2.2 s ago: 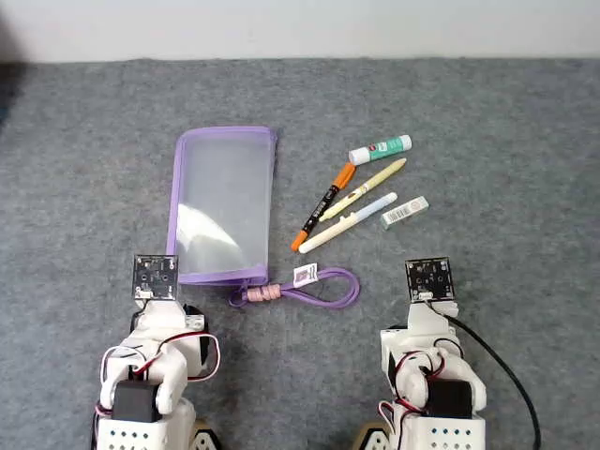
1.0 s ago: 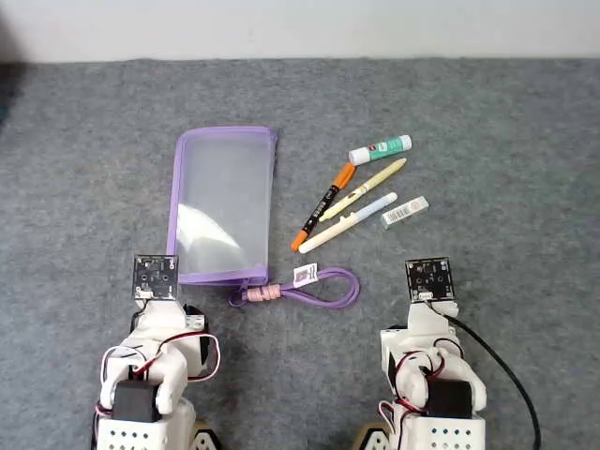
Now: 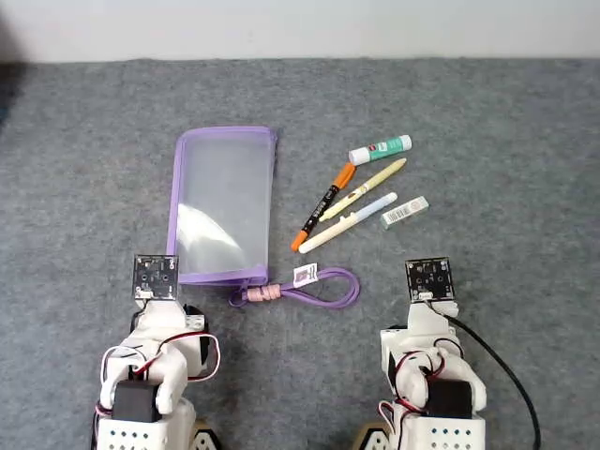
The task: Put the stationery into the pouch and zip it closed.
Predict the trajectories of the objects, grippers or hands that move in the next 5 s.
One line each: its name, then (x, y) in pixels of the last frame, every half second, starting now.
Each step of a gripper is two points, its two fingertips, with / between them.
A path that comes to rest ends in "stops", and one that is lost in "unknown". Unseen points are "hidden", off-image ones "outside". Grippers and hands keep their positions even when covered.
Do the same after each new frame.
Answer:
right gripper: (412, 321)/(420, 321) (406, 309)/(417, 307) (376, 292)/(390, 284) (328, 274)/(349, 255) (287, 291)/(302, 270) (270, 299)/(281, 279) (291, 292)/(301, 277) (313, 285)/(320, 275) (316, 284)/(323, 274) (314, 283)/(322, 273) (315, 279)/(323, 269)

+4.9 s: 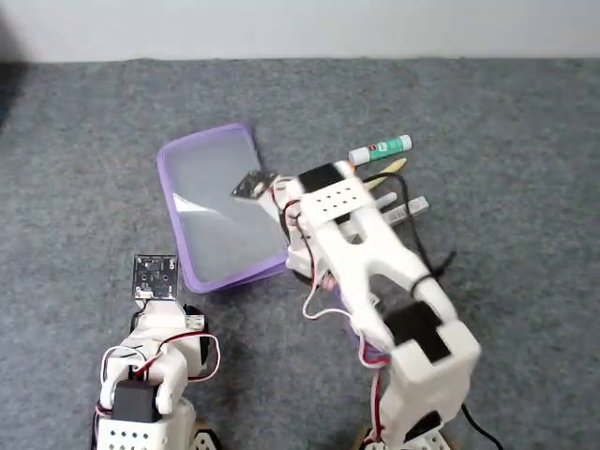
purple mesh zipper pouch: (223, 208) (237, 208) (251, 206) (249, 183) (269, 155) (251, 164) (215, 189) (223, 208) (231, 202) (243, 214) (226, 202)
left gripper: (165, 309)/(172, 309) (165, 309)/(172, 309) (165, 309)/(172, 309) (152, 297)/(159, 297) (96, 259)/(103, 257) (78, 246)/(84, 245) (65, 262)/(94, 254) (54, 280)/(110, 261) (61, 278)/(131, 262) (82, 268)/(150, 256) (131, 265)/(187, 263)
right gripper: (313, 283)/(321, 273) (322, 261)/(330, 252) (321, 221)/(330, 213) (306, 165)/(316, 157) (281, 98)/(294, 91) (250, 71)/(262, 61) (215, 165)/(225, 156) (225, 234)/(235, 224) (215, 261)/(224, 250) (206, 268)/(215, 258) (190, 250)/(198, 240)

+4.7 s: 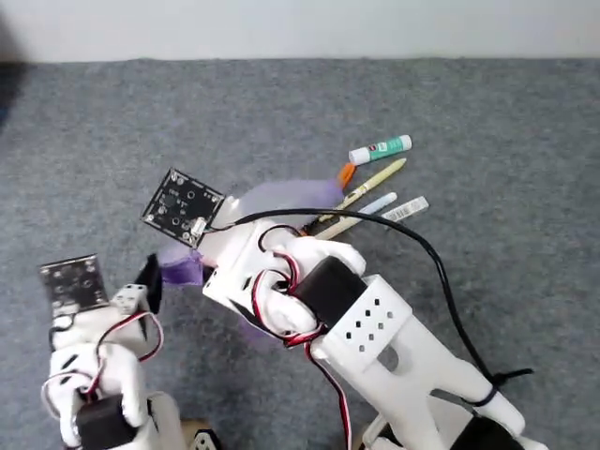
purple mesh zipper pouch: (248, 223) (212, 188) (222, 197) (230, 204) (230, 203) (227, 204) (224, 208) (233, 216) (240, 222) (249, 223) (248, 224)
left gripper: (92, 265)/(154, 253) (157, 264)/(210, 270) (149, 266)/(198, 267) (146, 263)/(194, 263) (152, 251)/(197, 251) (150, 244)/(191, 249) (159, 252)/(182, 256) (168, 256)/(179, 258) (169, 254)/(178, 256) (168, 250)/(195, 260) (168, 246)/(192, 262)
right gripper: (205, 268)/(214, 258) (179, 237)/(187, 228) (195, 238)/(204, 228) (207, 240)/(216, 230) (203, 246)/(211, 236) (197, 260)/(205, 250) (196, 282)/(204, 271) (220, 306)/(228, 296) (266, 294)/(275, 284) (277, 291)/(286, 282) (277, 292)/(287, 282)

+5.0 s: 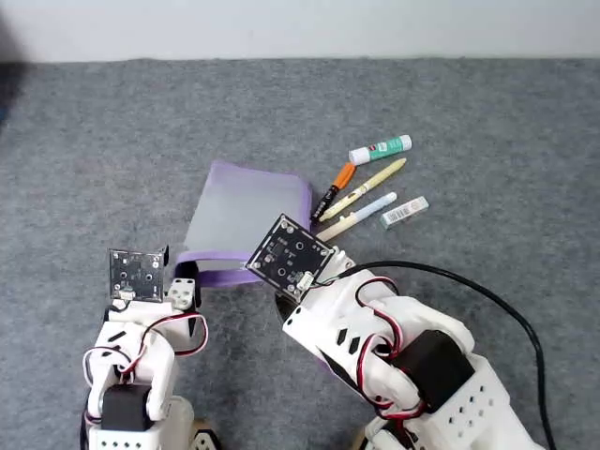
purple mesh zipper pouch: (248, 224) (232, 234) (223, 249) (227, 254) (233, 255) (234, 256) (234, 252) (238, 242) (239, 238) stops
left gripper: (168, 246)/(192, 262) (166, 263)/(176, 270) (157, 276)/(168, 280) (163, 279)/(174, 285) (168, 276)/(178, 282) (168, 275)/(178, 280) (171, 278)/(182, 283) (176, 265)/(187, 269) (178, 259)/(187, 262) stops
right gripper: (277, 292)/(287, 282) (292, 281)/(302, 272) (337, 273)/(349, 263) (355, 272)/(390, 256) (361, 231)/(401, 224) (386, 207)/(421, 211) (403, 203)/(434, 217) (398, 202)/(425, 218) (392, 203)/(411, 217) stops

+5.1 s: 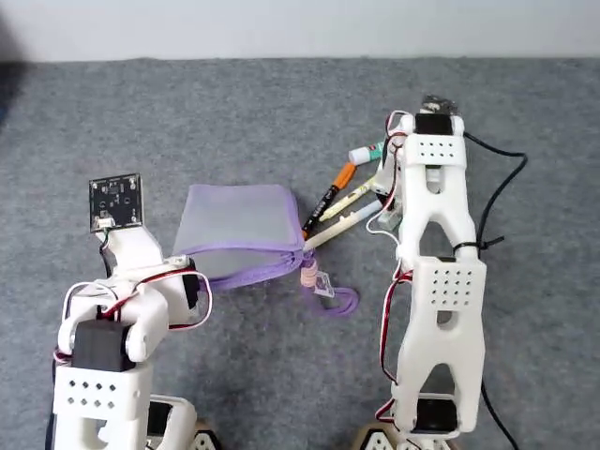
purple mesh zipper pouch: (241, 236) (241, 235) (241, 234) (241, 233) (244, 234) (263, 229) (266, 225) (267, 223) (268, 223) (268, 218) (266, 215)
eraser with barcode sleeve: (398, 210) (405, 199) (411, 189) (417, 178) (419, 192) (369, 179) (291, 177) (262, 197) (245, 209) (247, 205) (240, 207)
left gripper: (179, 255)/(188, 259) (179, 254)/(189, 258) (180, 252)/(189, 256) (180, 251)/(189, 255) (184, 244)/(193, 248) (206, 234)/(213, 238) (210, 230)/(217, 235) stops
right gripper: (390, 203)/(408, 214) (396, 193)/(414, 203) (401, 183)/(420, 193) (407, 173)/(427, 182) (406, 190)/(429, 195) (353, 183)/(383, 183) (274, 186)/(307, 175) (252, 208)/(283, 187) (243, 220)/(270, 197) (251, 211)/(275, 193) (286, 195)/(312, 182)

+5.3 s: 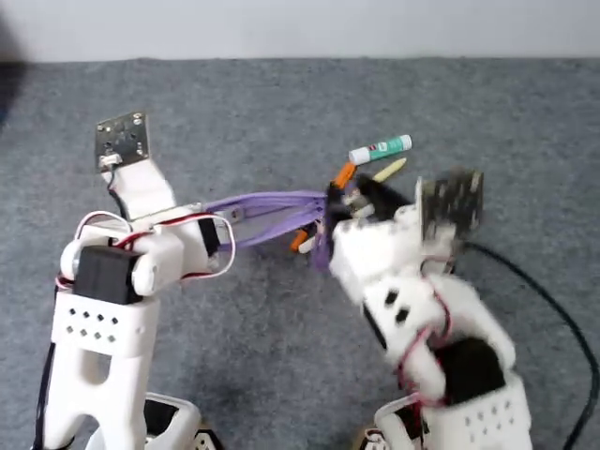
cream pen with light blue cap: (348, 222) (348, 222) (348, 222) (348, 222) (353, 231) (377, 210) (387, 206) (341, 201) (288, 179) (261, 182) (260, 192)
left gripper: (208, 225)/(215, 230) (196, 221)/(202, 226) (196, 221)/(202, 226) (196, 221)/(202, 226) (196, 221)/(202, 226) (196, 221)/(202, 226) (205, 223)/(212, 228) stops
right gripper: (332, 185)/(360, 176) (372, 188)/(405, 196) (359, 198)/(388, 212) (358, 201)/(383, 215) (367, 204)/(378, 212) (384, 180)/(397, 187) (390, 169)/(407, 173) (339, 157)/(362, 157) (281, 151)/(307, 143) (249, 162)/(273, 152) (247, 176)/(269, 166)

